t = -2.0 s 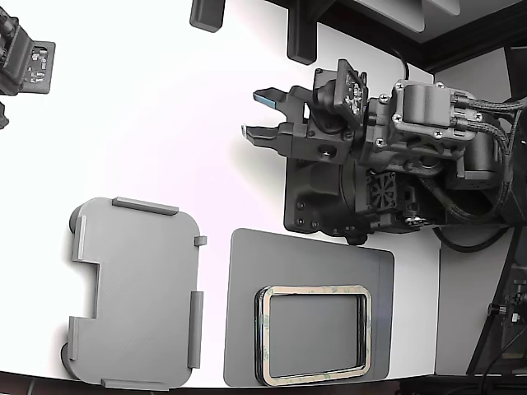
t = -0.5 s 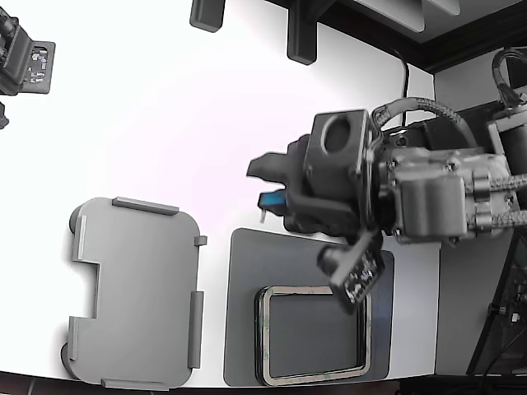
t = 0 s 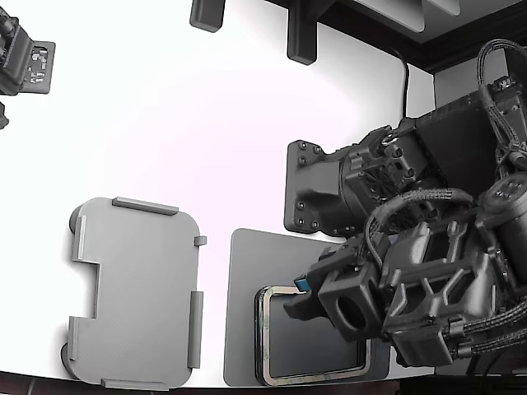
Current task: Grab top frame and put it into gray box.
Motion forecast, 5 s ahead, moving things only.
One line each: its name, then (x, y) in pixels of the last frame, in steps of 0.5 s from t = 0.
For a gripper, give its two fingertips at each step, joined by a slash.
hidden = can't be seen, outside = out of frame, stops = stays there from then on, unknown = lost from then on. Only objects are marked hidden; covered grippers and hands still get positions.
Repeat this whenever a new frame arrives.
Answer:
rectangular frame with beige tape: (317, 334) (317, 334) (317, 334) (317, 334) (317, 334) (317, 334) (317, 334) (317, 334) (317, 334) (318, 341) (321, 359)
black robot gripper: (296, 283)/(284, 307) (311, 330)/(310, 365) (331, 346)/(332, 381) (343, 369)/(341, 389) (340, 371)/(338, 389) (339, 369)/(338, 387) (339, 367)/(337, 385) (337, 366)/(336, 384) (335, 367)/(333, 382) (333, 369)/(332, 381) outside

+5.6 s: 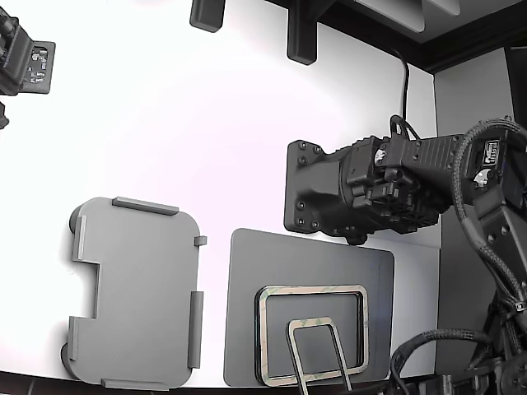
rectangular frame with beige tape: (324, 380) (240, 393) (152, 331) (146, 311) (142, 298) (142, 294) stops
black robot gripper: outside (231, 346)/(231, 355) (183, 276)/(181, 283) (187, 274)/(186, 274) (190, 273)/(189, 269) (190, 272)/(189, 268) (190, 271)/(188, 267) (189, 272)/(187, 267) (188, 272)/(186, 267) (187, 273)/(184, 267) (182, 269)/(174, 261)

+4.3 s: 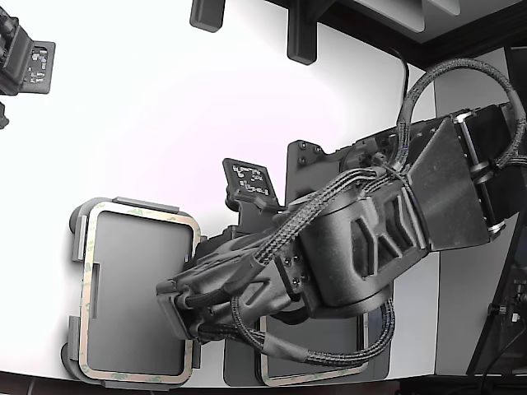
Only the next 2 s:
black robot gripper: (187, 272)/(185, 267) (186, 274)/(183, 267) (176, 261)/(161, 254) (206, 126)/(185, 144) (248, 87)/(235, 122)

